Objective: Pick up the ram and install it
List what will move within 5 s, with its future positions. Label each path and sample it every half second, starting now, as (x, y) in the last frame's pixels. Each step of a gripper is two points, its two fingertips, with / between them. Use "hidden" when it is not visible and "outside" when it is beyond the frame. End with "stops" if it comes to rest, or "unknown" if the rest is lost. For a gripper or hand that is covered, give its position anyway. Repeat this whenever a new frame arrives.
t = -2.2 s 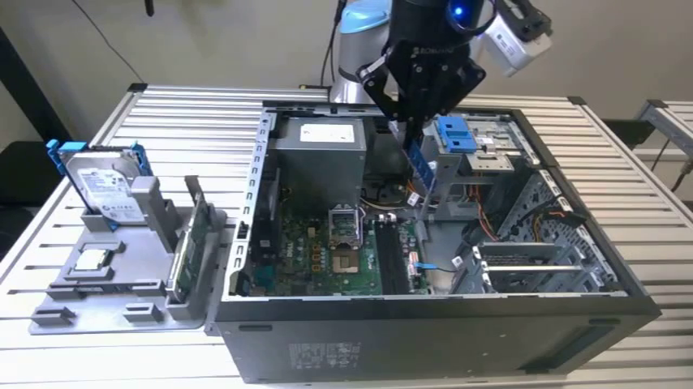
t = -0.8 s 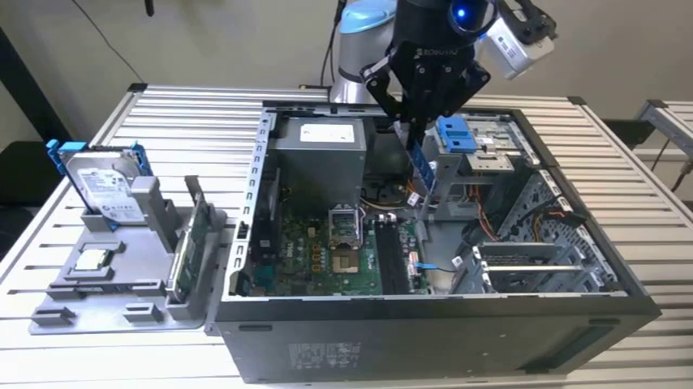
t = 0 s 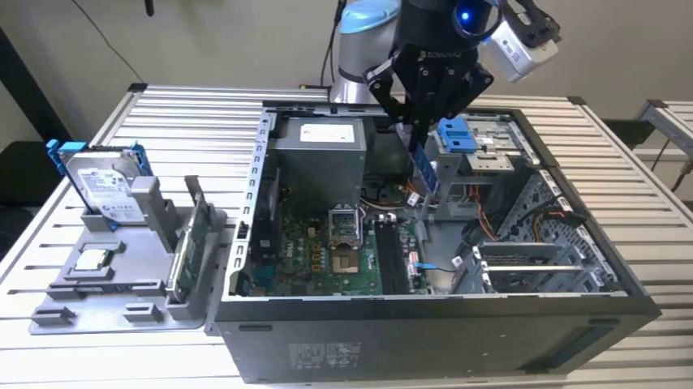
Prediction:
blue RAM stick: (417, 157) (419, 158) (421, 160) (422, 162) (422, 164) (422, 166) (422, 167) (421, 169) (421, 171) stops
gripper: (414, 149)/(411, 149) (417, 150)/(413, 151) (419, 152)/(416, 153) (420, 154)/(417, 154) (421, 155)/(417, 155) (421, 156)/(417, 157) (421, 158)/(417, 158) (420, 159)/(417, 160) (420, 162)/(416, 162) stops

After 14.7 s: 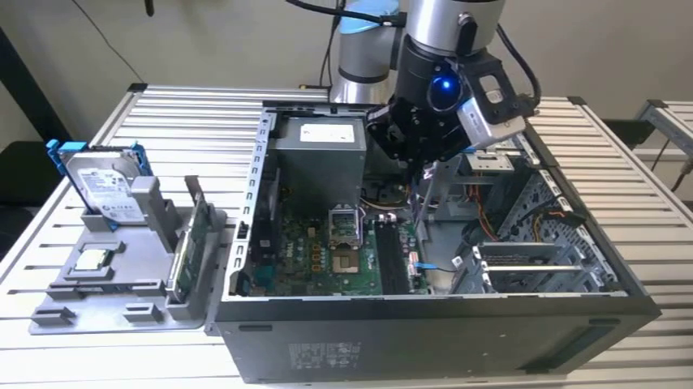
blue RAM stick: (415, 198) (414, 203) (413, 209) (412, 213) (411, 216) (410, 218) (409, 221) (410, 224) (410, 227) stops
gripper: (413, 180)/(409, 180) (412, 185)/(408, 185) (411, 190)/(407, 190) (409, 194)/(406, 194) (409, 198)/(406, 198) (408, 201)/(405, 201) (408, 202)/(405, 202) (407, 204)/(404, 204) (408, 207)/(405, 207) (409, 209)/(406, 209) (408, 213)/(405, 213)

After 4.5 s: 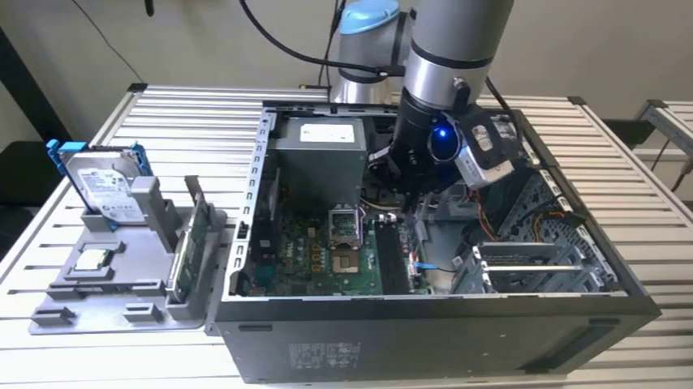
blue RAM stick: (410, 230) (410, 231) (410, 233) (410, 234) (409, 235) (409, 238) (408, 241) (408, 245) (407, 249) stops
gripper: (409, 209)/(406, 209) (408, 213)/(405, 213) (408, 217)/(405, 217) (408, 217)/(405, 217) (408, 217)/(405, 217) (408, 218)/(405, 218) (407, 220)/(404, 220) (407, 224)/(404, 224) (406, 227)/(403, 227) stops

